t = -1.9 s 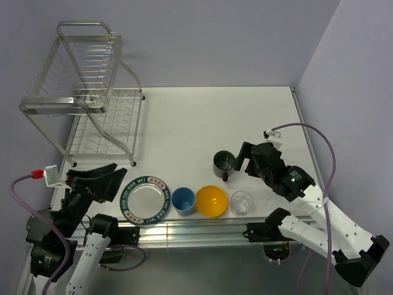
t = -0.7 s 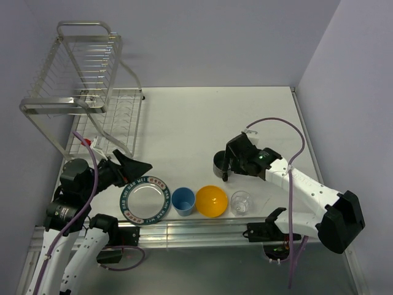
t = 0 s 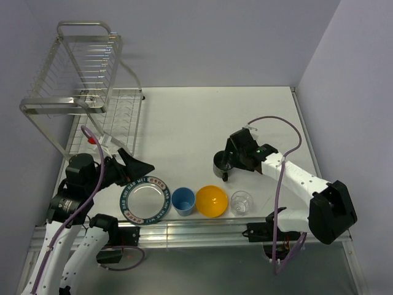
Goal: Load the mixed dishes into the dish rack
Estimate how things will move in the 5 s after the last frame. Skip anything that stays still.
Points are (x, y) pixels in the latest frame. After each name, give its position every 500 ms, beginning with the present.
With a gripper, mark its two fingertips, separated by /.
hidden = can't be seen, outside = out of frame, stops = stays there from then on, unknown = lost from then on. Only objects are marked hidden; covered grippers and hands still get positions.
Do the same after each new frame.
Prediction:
dark green mug: (223, 165) (222, 165) (222, 165) (215, 159) (203, 162) (201, 163) (197, 161) (188, 155) (185, 150) (184, 149) (187, 146)
robot's left gripper: (143, 171)/(153, 166) (147, 170)/(158, 165) (168, 169)/(183, 165) (180, 159)/(197, 154) (183, 159)/(197, 155) (185, 160)/(196, 157) (193, 163)/(194, 163) (179, 153)/(180, 153) (175, 143)/(175, 143) (176, 142)/(176, 143) (178, 140)/(179, 140)
robot's right gripper: (225, 161)/(243, 166) (228, 165)/(234, 166) (232, 165)/(233, 166) (226, 158)/(228, 158) (214, 160)/(216, 159) (211, 159)/(213, 159) (212, 159)/(215, 159) (201, 154)/(225, 153) (206, 155)/(213, 158) (196, 160)/(195, 162) (188, 161)/(188, 162)

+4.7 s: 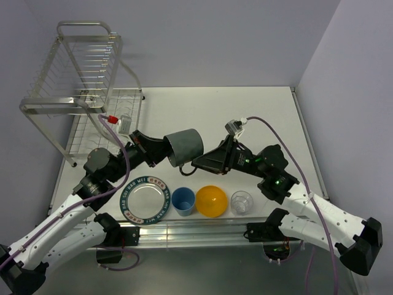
dark green mug: (184, 149) (188, 145) (191, 142) (170, 125) (142, 113) (125, 117) (116, 123) (114, 123) (115, 126) (102, 128) (98, 127)
robot's left gripper: (176, 142)/(176, 142) (178, 140)/(178, 140) (159, 143)/(172, 144) (131, 134)/(145, 132) (111, 123)/(125, 124) (112, 124)/(125, 128) (110, 125)/(123, 129) (111, 125)/(124, 130) (110, 125)/(122, 130) (115, 126)/(127, 130) (117, 126)/(130, 130)
robot's right gripper: (193, 159)/(191, 162) (188, 161)/(187, 162) (193, 154)/(194, 154) (179, 139)/(181, 137) (150, 122)/(152, 119) (132, 123)/(134, 121) (124, 134)/(126, 132) (120, 133)/(122, 130) (122, 136)/(123, 134) (115, 137)/(122, 126) (113, 133)/(118, 126)

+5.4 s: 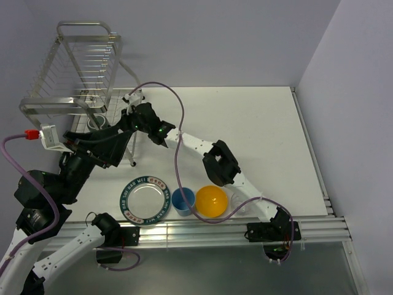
orange bowl: (211, 201) (211, 201) (211, 201) (211, 201) (211, 201) (211, 201) (207, 197) (206, 181) (207, 167) (200, 168) (197, 169)
robot's left gripper: (118, 126)/(130, 130) (118, 126)/(130, 130) (126, 124)/(139, 128) (139, 129)/(153, 130) (164, 144)/(177, 145) (175, 157)/(188, 159) (177, 161)/(190, 163) (175, 161)/(189, 162) (179, 161)/(193, 164) (187, 165)/(192, 167) (182, 163)/(182, 163)
robot's right gripper: (116, 126)/(116, 126) (112, 127)/(112, 127) (115, 132)/(115, 132) (145, 100)/(151, 99) (195, 134)/(205, 133) (216, 178)/(225, 178) (217, 193)/(221, 192) (221, 177)/(221, 177) (222, 160)/(222, 160) (214, 160)/(214, 160) (206, 165)/(217, 159)

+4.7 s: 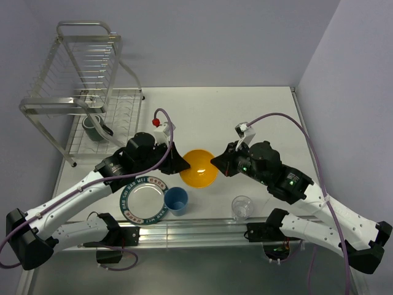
orange bowl: (198, 168) (196, 170) (193, 171) (191, 172) (189, 174) (187, 173) (187, 176) (185, 178) (179, 167) (155, 140) (136, 118)
robot's left gripper: (188, 165)/(189, 165) (181, 163)/(181, 164) (182, 164)/(182, 164) (182, 166)/(183, 166) (183, 167)/(183, 167) (181, 166)/(182, 166) (180, 164)/(183, 167) (176, 160)/(185, 167) (146, 153)/(162, 158) (127, 151)/(144, 155) (120, 147)/(138, 153)
robot's right gripper: (212, 160)/(213, 159) (204, 167)/(213, 161) (197, 174)/(202, 166) (199, 178)/(201, 169) (201, 183)/(201, 172) (199, 181)/(198, 171) (199, 183)/(198, 173) (200, 185)/(199, 174) (187, 175)/(192, 166) (156, 144)/(166, 135) (135, 125)/(145, 116)

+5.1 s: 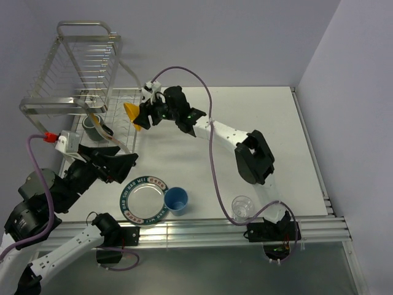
orange bowl: (134, 116) (126, 115) (125, 117) (124, 121) (121, 123) (121, 123) (120, 124) stops
robot's left gripper: (119, 147)/(137, 153) (121, 145)/(138, 153) (121, 145)/(137, 154) (122, 146)/(139, 155) (122, 145)/(138, 154) (122, 145)/(139, 155) (122, 144)/(139, 155) (124, 145)/(141, 155) (123, 144)/(141, 152) (111, 131)/(130, 134) (121, 127)/(140, 129)
robot's right gripper: (134, 122)/(143, 113) (127, 121)/(134, 112) (126, 124)/(131, 113) (126, 127)/(130, 116) (124, 131)/(129, 120) (124, 131)/(129, 120) (122, 134)/(127, 120) (121, 134)/(128, 118) (134, 129)/(145, 116) (158, 116)/(180, 110) (173, 149)/(195, 144)

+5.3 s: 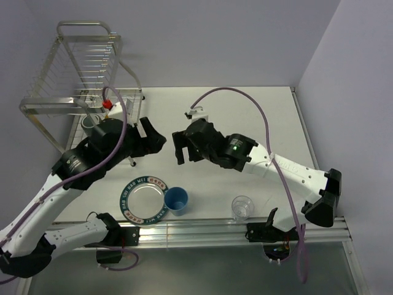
blue plastic cup: (176, 201) (176, 201) (176, 201) (176, 201) (176, 201) (176, 199) (176, 182) (174, 139) (172, 101) (168, 99) (165, 99)
robot's left gripper: (145, 142)/(164, 138) (134, 161)/(153, 154) (145, 173)/(162, 166) (157, 186)/(173, 181) (152, 200)/(167, 197) (159, 201)/(169, 199) (170, 187)/(170, 187) (168, 118)/(169, 118) (158, 104)/(158, 104) (153, 102)/(153, 102) (149, 103)/(151, 103)
robot's right gripper: (177, 153)/(199, 146) (179, 160)/(202, 154) (198, 164)/(221, 159) (206, 175)/(228, 171) (207, 174)/(229, 171) (205, 174)/(227, 171) (206, 160)/(228, 160) (205, 117)/(215, 134) (195, 83)/(192, 107) (178, 73)/(175, 96) (171, 75)/(170, 92)

